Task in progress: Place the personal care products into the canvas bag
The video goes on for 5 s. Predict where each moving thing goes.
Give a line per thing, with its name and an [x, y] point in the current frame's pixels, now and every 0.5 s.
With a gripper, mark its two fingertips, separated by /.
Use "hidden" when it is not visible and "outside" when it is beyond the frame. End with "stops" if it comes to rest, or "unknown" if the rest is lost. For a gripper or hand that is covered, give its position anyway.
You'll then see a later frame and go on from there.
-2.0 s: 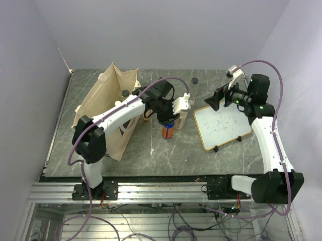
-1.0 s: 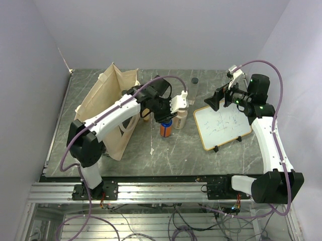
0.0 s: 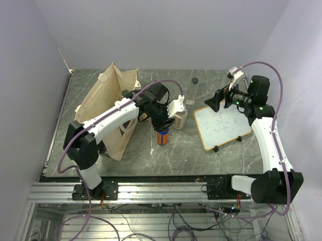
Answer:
orange bottle with blue cap: [163, 136] [163, 136] [163, 136] [163, 136] [162, 136] [162, 136] [161, 130] [158, 118] [149, 103] [128, 101] [108, 100]
left gripper: [160, 130]/[166, 128] [160, 128]/[166, 126] [160, 127]/[166, 125] [160, 127]/[166, 125] [160, 126]/[166, 125] [160, 125]/[166, 124] [158, 121]/[164, 119] [154, 110]/[160, 108] [145, 97]/[150, 93] [123, 94]/[128, 89] [102, 92]/[107, 86]

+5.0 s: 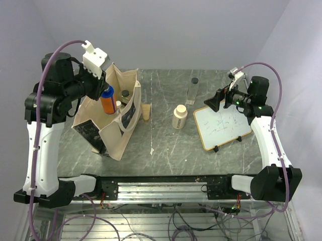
orange bottle with blue cap: [108, 99] [109, 106] [111, 112] [113, 116] [116, 119] [118, 120] [118, 120] [119, 121] [119, 122] hidden hidden
left gripper: [102, 92]/[107, 86] [105, 99]/[109, 94] [108, 106]/[111, 101] [110, 109]/[114, 105] [114, 112]/[118, 108] [116, 113]/[120, 109] [116, 112]/[120, 107] [118, 112]/[122, 107] [119, 113]/[124, 107] [120, 110]/[125, 101] [119, 108]/[125, 94]

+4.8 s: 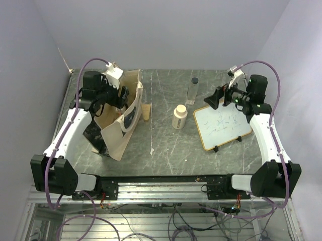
beige canvas bag: [112, 111] [112, 111] [112, 111] [112, 111] [113, 112] [116, 112] stops
left gripper: [120, 108]/[126, 95] [117, 106]/[124, 92] [115, 114]/[124, 100] [108, 106]/[114, 91] [108, 110]/[113, 95] [113, 125]/[119, 111] [115, 133]/[122, 120] [112, 130]/[120, 116] [109, 122]/[119, 109] [109, 119]/[120, 107] [109, 130]/[120, 119]
right gripper: [204, 100]/[215, 109] [193, 96]/[203, 105] [175, 101]/[188, 107] [142, 113]/[158, 116] [128, 126]/[145, 128] [135, 137]/[150, 136] [140, 146]/[153, 143] [140, 146]/[153, 143] [137, 141]/[151, 138] [138, 139]/[151, 136] [139, 144]/[151, 140]

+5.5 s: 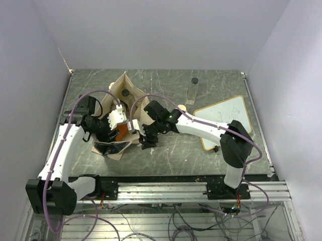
left gripper: [108, 142]/[119, 132] [114, 143]/[123, 135] [115, 143]/[123, 136] [113, 142]/[122, 134] [113, 137]/[124, 124] [113, 136]/[123, 121] [115, 137]/[124, 125] [117, 138]/[126, 128] [118, 137]/[128, 128] [117, 136]/[126, 127] [116, 136]/[123, 126]
right gripper: [142, 149]/[153, 146] [143, 151]/[154, 148] [143, 153]/[155, 150] [140, 146]/[153, 145] [135, 140]/[150, 141] [138, 129]/[154, 133] [141, 126]/[156, 131] [141, 127]/[157, 131] [142, 127]/[157, 132] [142, 125]/[157, 129] [141, 121]/[156, 126]

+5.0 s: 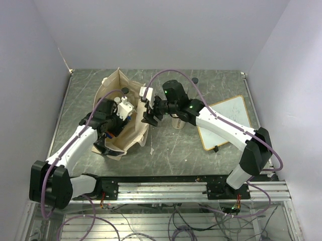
orange bottle with blue cap: [119, 127] [118, 120] [118, 113] [119, 112] [120, 113] [121, 113] [122, 113] stops
left gripper: [116, 136]/[122, 126] [113, 133]/[121, 120] [112, 129]/[121, 114] [112, 129]/[121, 114] [113, 130]/[122, 114] [114, 131]/[122, 115] [115, 132]/[122, 115] stops
right gripper: [141, 120]/[156, 126] [136, 107]/[151, 113] [129, 98]/[144, 103] [124, 94]/[139, 98] [125, 95]/[139, 98] [130, 100]/[137, 101] [131, 100]/[136, 101] [131, 99]/[135, 100] [131, 97]/[134, 100] stops

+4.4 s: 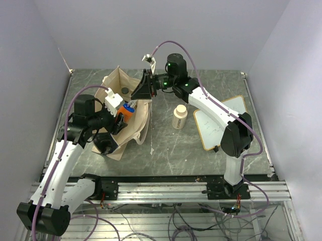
orange bottle with blue cap: [124, 114] [124, 114] [124, 114] [123, 113] [129, 114] [125, 114] [119, 117] [113, 120] [116, 122] stops
left gripper: [115, 134]/[123, 117] [115, 134]/[123, 117] [115, 135]/[122, 117] [115, 135]/[121, 117] [114, 135]/[121, 116] [104, 122]/[111, 101] [94, 117]/[99, 92] [90, 110]/[91, 84] [90, 109]/[90, 82] stops
right gripper: [131, 96]/[132, 99] [132, 98]/[132, 101] [130, 98]/[131, 101] [126, 97]/[127, 100] [121, 95]/[125, 98] [119, 98]/[124, 101] [111, 104]/[118, 106] [106, 109]/[113, 111] [108, 114]/[116, 115] [109, 114]/[116, 115] [108, 114]/[121, 118]

